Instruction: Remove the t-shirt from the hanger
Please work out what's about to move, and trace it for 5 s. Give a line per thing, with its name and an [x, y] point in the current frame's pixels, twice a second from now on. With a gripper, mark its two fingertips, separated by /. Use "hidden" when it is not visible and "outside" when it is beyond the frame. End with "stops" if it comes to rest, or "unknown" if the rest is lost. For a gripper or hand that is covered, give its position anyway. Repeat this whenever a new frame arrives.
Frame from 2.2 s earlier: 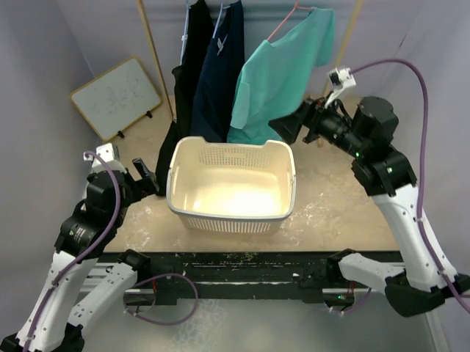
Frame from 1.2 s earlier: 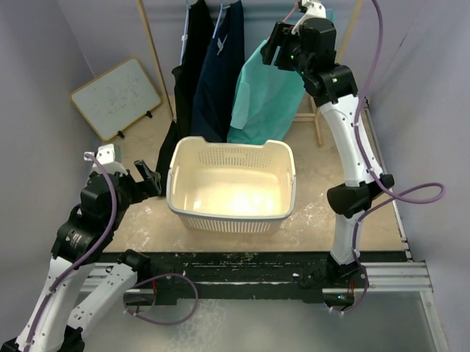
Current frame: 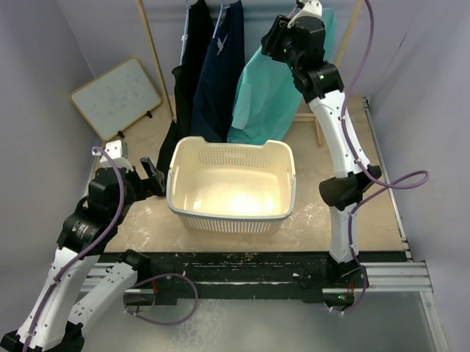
teal t-shirt: [275, 81] [278, 92] [295, 93] [296, 91] [307, 90] [311, 98] [305, 78] [283, 85] [269, 120] [264, 123] [256, 126]
pink hanger: [292, 32] [301, 34] [316, 36] [321, 33] [324, 29] [318, 26] [334, 26] [327, 27] [300, 49] [269, 60] [250, 80]
robot's left gripper: [133, 179]/[161, 172] [133, 179]/[161, 172] [133, 179]/[161, 172] [133, 179]/[161, 174] [134, 177]/[162, 173] [140, 175]/[167, 174] [141, 175]/[167, 174] [139, 175]/[166, 174] [143, 173]/[168, 177] [145, 145]/[168, 161] [132, 132]/[159, 157]
robot's right gripper: [264, 39]/[276, 42] [293, 43]/[301, 46] [313, 47]/[316, 48] [316, 44]/[316, 44] [336, 16]/[336, 16] [326, 34]/[326, 34] [357, 14]/[357, 14] [389, 5]/[389, 5] [324, 97]/[324, 97] [313, 48]/[313, 48] [289, 109]/[289, 109]

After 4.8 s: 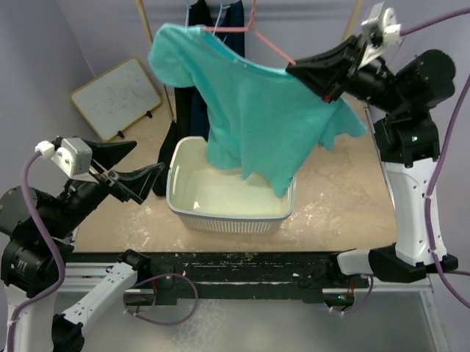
teal t-shirt: [256, 106] [257, 148] [254, 165] [246, 175] [245, 175] [238, 174] [229, 172] [221, 169] stops
pink hanger: [250, 53] [250, 110] [245, 121] [241, 132] [238, 130] [235, 129] [228, 126] [220, 126] [215, 126] [205, 129] [200, 134]
robot's left gripper: [136, 139]/[162, 159] [157, 114]/[182, 142] [183, 102]/[202, 134] [198, 110]/[210, 139] [211, 123]/[212, 127] [209, 130]/[209, 130] [201, 127]/[201, 127] [191, 127]/[191, 127] [185, 130]/[185, 130] [174, 133]/[174, 133] [166, 147]/[166, 147]
robot's right gripper: [289, 65]/[289, 65] [292, 125]/[292, 125] [281, 128]/[281, 128] [278, 138]/[278, 138] [274, 132]/[274, 132] [272, 132]/[272, 132] [270, 132]/[273, 118] [287, 125]/[306, 110] [289, 130]/[296, 124] [307, 119]/[307, 119] [315, 106]/[315, 106]

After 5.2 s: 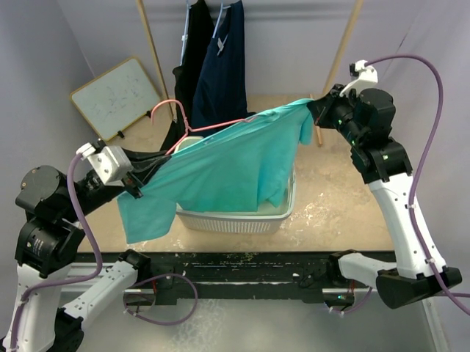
teal t-shirt: [219, 167] [231, 170] [224, 178] [211, 189] [215, 195] [215, 197] [214, 197] [211, 193] [210, 190] [212, 189] [214, 188]
pink hanger: [200, 137] [200, 127] [208, 112] [222, 105] [239, 144] [244, 151] [248, 152] [253, 147] [261, 138] [300, 115] [323, 78]
robot's left gripper: [167, 152]/[167, 152] [165, 154]/[165, 154] [176, 134]/[176, 134] [197, 120]/[197, 120] [210, 152]/[210, 152] [217, 162]/[217, 162] [219, 156]/[219, 156] [227, 136]/[227, 136] [233, 126]/[233, 126] [195, 107]/[215, 132] [155, 157]/[180, 169]
robot's right gripper: [314, 102]/[314, 102] [312, 113]/[312, 113] [283, 123]/[285, 122] [283, 144]/[294, 136] [307, 138]/[322, 120] [285, 136]/[297, 120] [284, 147]/[292, 134] [288, 156]/[290, 153] [295, 150]/[295, 150] [327, 142]/[327, 142] [339, 88]/[339, 88]

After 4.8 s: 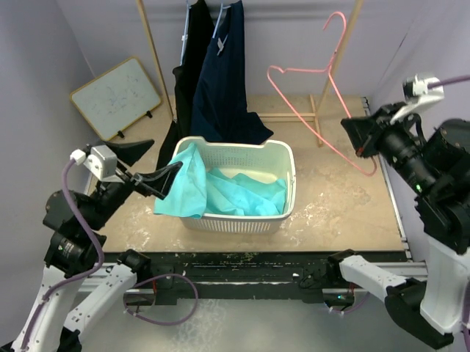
teal t-shirt: [214, 188] [214, 188] [214, 188] [214, 188] [214, 188] [214, 188] [214, 188] [222, 192] [231, 194] stops
pink hanger: [324, 97] [322, 41] [351, 22] [332, 27] [323, 33] [332, 29] [326, 28] [330, 28] stops
robot's left gripper: [154, 139]/[180, 158] [141, 167]/[167, 178] [144, 167]/[170, 178] [148, 166]/[173, 177] [156, 165]/[180, 176] [178, 151]/[195, 156] [183, 175]/[199, 179] [214, 178]/[214, 178] [209, 163]/[234, 173] [148, 167]/[163, 171] [144, 173]/[160, 176]
robot's right gripper: [343, 116]/[343, 116] [332, 51]/[332, 51] [358, 27]/[358, 27] [337, 37]/[337, 37] [317, 60]/[347, 63] [353, 127]/[386, 133] [354, 160]/[386, 165] [352, 165]/[385, 170] [335, 163]/[363, 161] [310, 121]/[328, 117] [237, 71]/[261, 64]

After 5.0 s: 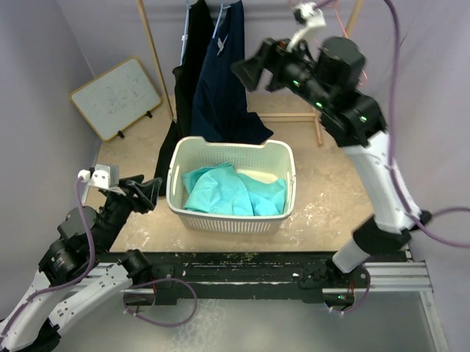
teal t-shirt: [231, 192] [231, 192] [231, 192] [231, 192] [231, 192] [231, 192] [231, 192] [231, 192] [232, 193] [235, 200] [236, 203]
navy t-shirt: [222, 87] [225, 88] [231, 89] [235, 91] [236, 90] [238, 88] [241, 87] [259, 88] [274, 86] [284, 90] [284, 87]
light blue hanger: [220, 28] [221, 28] [227, 28] [232, 28] [238, 27] [243, 26] [246, 25] [266, 21] [279, 21] [290, 23] [287, 21]
cream laundry basket: [231, 184] [231, 184] [231, 184] [231, 184] [231, 184] [231, 184] [231, 184] [231, 184] [232, 185] [234, 192] [236, 195]
robot's left gripper: [144, 173]/[160, 176] [146, 174]/[162, 177] [148, 175]/[163, 178] [150, 174]/[165, 178] [152, 174]/[167, 178] [153, 175]/[168, 178] [153, 172]/[179, 181] [159, 172]/[184, 183] [161, 172]/[186, 184] stops
robot's right gripper: [232, 66]/[257, 60] [201, 69]/[228, 66] [213, 63]/[235, 62] [232, 57]/[252, 57] [241, 54]/[252, 54] [248, 54]/[248, 54] [251, 49]/[251, 49] [272, 33]/[272, 33] [289, 39]/[289, 39] [309, 53]/[309, 53] [302, 50]/[302, 50]

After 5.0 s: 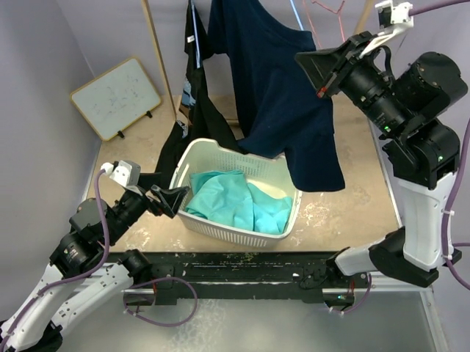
pink hanger: [333, 34] hidden hidden [334, 37] [332, 37] [331, 37] [328, 40] [324, 40] [331, 40] [326, 40] [331, 40]
navy t-shirt: [283, 88] [297, 81] [343, 102] [274, 142] [275, 104] [286, 123] [274, 166] [270, 194] [262, 195] [264, 201] [250, 180]
light blue hanger: [283, 22] [334, 7] hidden [283, 37] [326, 12] [316, 29] [263, 104] [240, 149] [231, 159] [232, 159] [217, 137]
robot's left gripper: [163, 172]/[187, 184] [164, 172]/[188, 184] [164, 171]/[188, 183] [161, 173]/[184, 187] [160, 174]/[183, 189] [163, 174]/[185, 190] [159, 159]/[180, 186] [173, 135]/[193, 171] [204, 138]/[216, 177] [221, 159]/[221, 159] [199, 138]/[199, 138]
robot's right gripper: [301, 51]/[301, 51] [363, 36]/[363, 36] outside [315, 86]/[315, 86] [364, 48]/[364, 48] [342, 75]/[342, 75] [296, 144]/[296, 144] [281, 172]/[281, 172] [274, 177]/[274, 177] [277, 178]/[277, 178] [282, 153]/[301, 137]

